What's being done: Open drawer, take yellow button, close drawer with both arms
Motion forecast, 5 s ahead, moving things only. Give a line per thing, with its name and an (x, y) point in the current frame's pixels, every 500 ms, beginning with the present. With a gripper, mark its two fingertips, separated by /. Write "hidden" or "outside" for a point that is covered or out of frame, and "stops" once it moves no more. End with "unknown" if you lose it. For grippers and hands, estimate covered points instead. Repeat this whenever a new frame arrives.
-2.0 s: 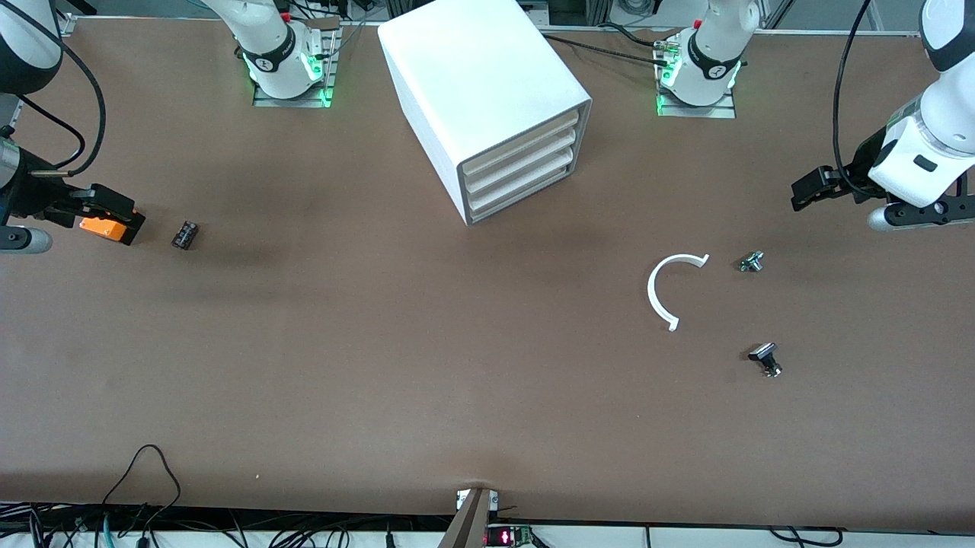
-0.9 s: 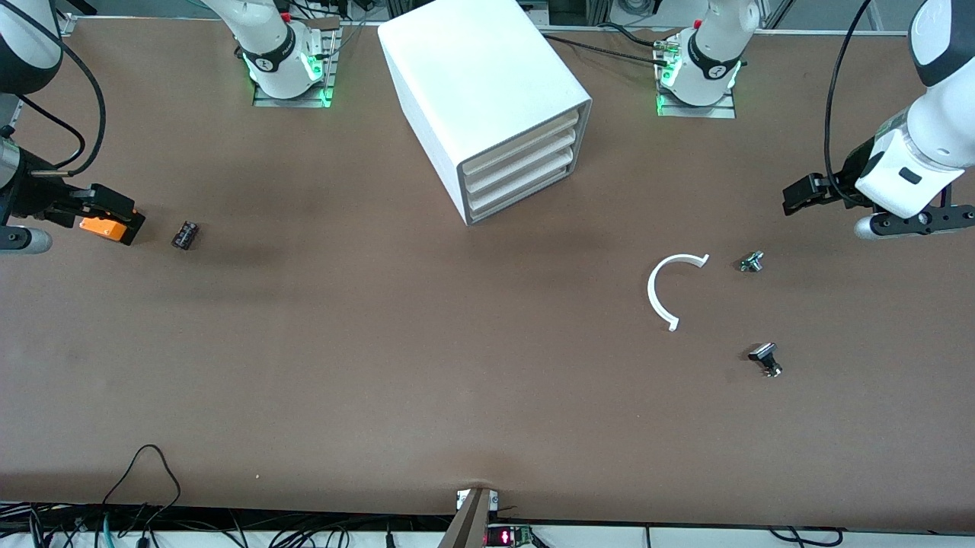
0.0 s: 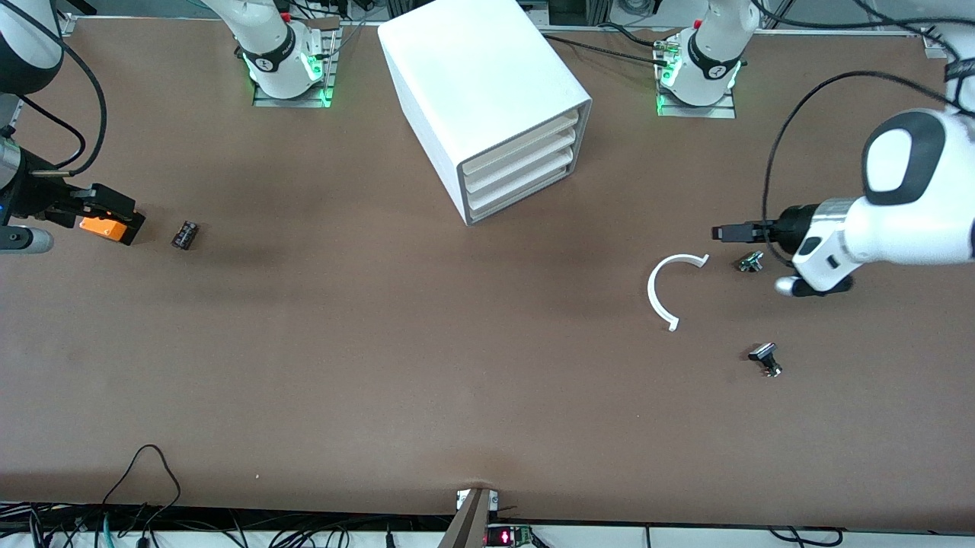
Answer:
white drawer: (500, 104) (500, 104) (500, 104) (500, 104) (500, 104) (502, 106) (512, 124) (541, 169) (549, 181) stops
robot's left gripper: (715, 232)/(753, 230) (616, 198)/(647, 199) (553, 158)/(577, 163) (539, 134)/(562, 145) (537, 119)/(557, 133) (532, 122)/(542, 129) (542, 136)/(546, 138) (585, 195)/(588, 197) (590, 214)/(597, 218) (630, 237)/(657, 253) (733, 233)/(778, 253)
robot's right gripper: (76, 222)/(135, 223) (128, 232)/(185, 226) (158, 238)/(213, 216) (204, 243)/(255, 210) (289, 254)/(331, 212) (313, 274)/(348, 230) (324, 287)/(358, 243) (328, 295)/(361, 252) (378, 279)/(406, 234) (431, 253)/(452, 207) (493, 218)/(503, 171)

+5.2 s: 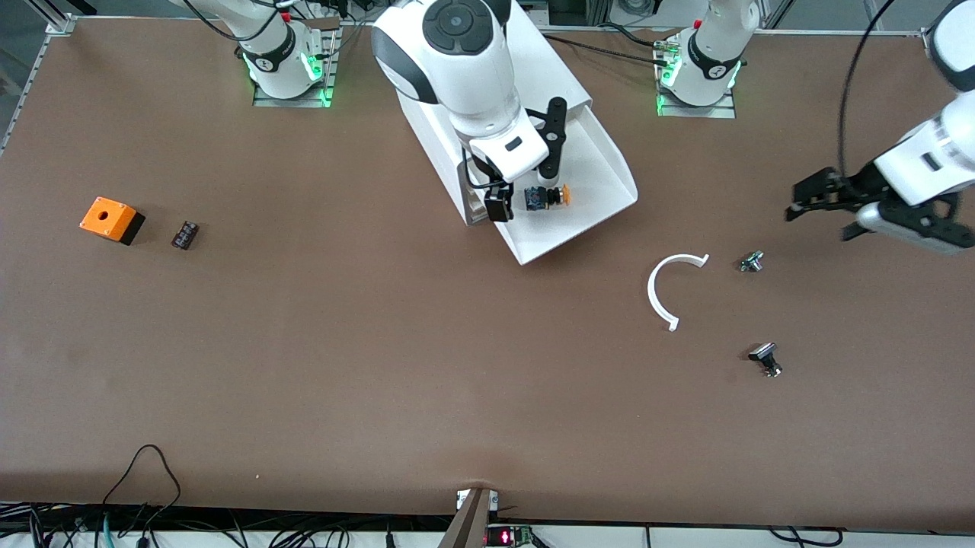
yellow button with black body: (547, 196) (547, 196) (547, 196) (547, 196) (547, 196) (549, 197) (540, 202) (500, 221) (420, 269) (345, 292) (302, 288)
robot's left gripper: (784, 218)/(835, 236) (837, 196)/(903, 199) (839, 197)/(905, 198) (839, 197)/(904, 198) (838, 198)/(904, 199) (838, 198)/(904, 199) (835, 205)/(899, 206) (813, 222)/(873, 225) (710, 254)/(761, 251) (632, 267)/(671, 252) (579, 248)/(610, 224)
robot's right gripper: (506, 217)/(514, 170) (533, 209)/(537, 164) (531, 217)/(532, 175) (533, 219)/(533, 178) (533, 214)/(531, 190) (532, 214)/(531, 196) (539, 206)/(541, 188) (473, 238)/(481, 217) (401, 271)/(415, 253) (313, 287)/(333, 275) (291, 281)/(311, 275)

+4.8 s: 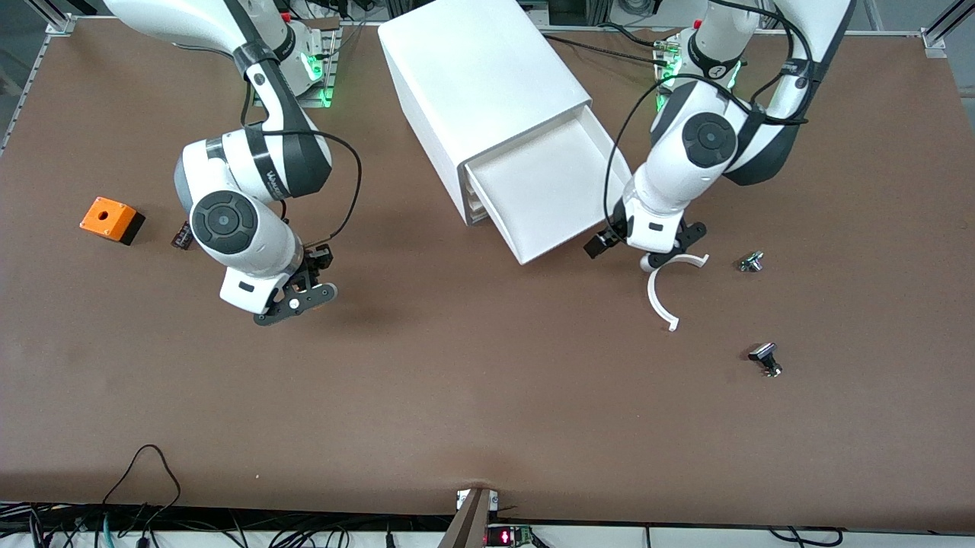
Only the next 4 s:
white drawer: (550, 183) (528, 154) (508, 120) (500, 104) stops
yellow button with black body: (303, 288) (298, 289) (258, 285) (235, 282) stops
robot's left gripper: (591, 253)/(624, 231) (553, 226)/(583, 202) (532, 190)/(563, 166) (522, 170)/(553, 146) (540, 188)/(572, 164) (611, 237)/(650, 223) (711, 240)/(762, 240) (770, 219)/(828, 223) (791, 212)/(852, 214)
robot's right gripper: (292, 280)/(313, 272) (282, 278)/(301, 273) (243, 273)/(261, 268) (216, 273)/(233, 265) (208, 278)/(236, 264) (207, 298)/(245, 275) (219, 314)/(261, 291) (262, 301)/(308, 287) (155, 264)/(207, 260)

